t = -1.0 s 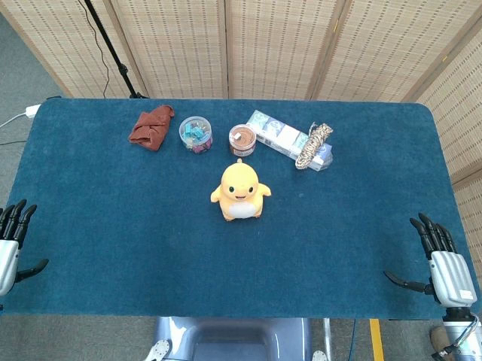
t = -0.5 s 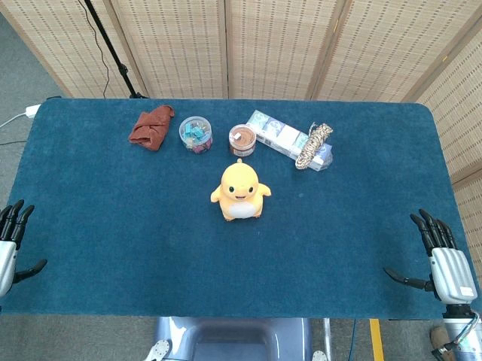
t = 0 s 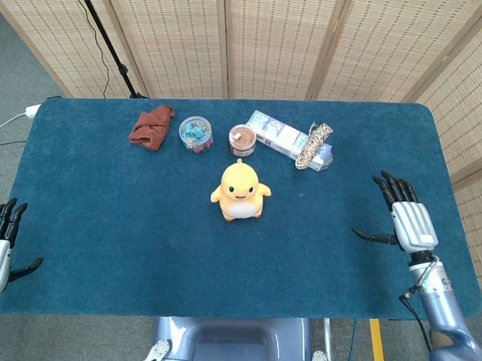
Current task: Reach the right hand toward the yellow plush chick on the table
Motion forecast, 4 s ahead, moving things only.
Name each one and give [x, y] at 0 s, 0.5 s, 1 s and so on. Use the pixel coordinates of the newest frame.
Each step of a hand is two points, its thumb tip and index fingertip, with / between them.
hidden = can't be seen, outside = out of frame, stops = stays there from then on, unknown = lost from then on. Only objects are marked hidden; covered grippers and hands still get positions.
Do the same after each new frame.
left robot hand: [43, 258]/[26, 204] [39, 252]/[18, 198] [44, 250]/[25, 196] [45, 252]/[27, 198] stops
right robot hand: [352, 228]/[373, 178] [303, 188]/[322, 142] [246, 183]/[261, 138] [230, 182]/[246, 135] [218, 190]/[230, 143] [209, 189]/[221, 145] [210, 191]/[221, 149] [212, 192]/[224, 150] [218, 183]/[231, 136]

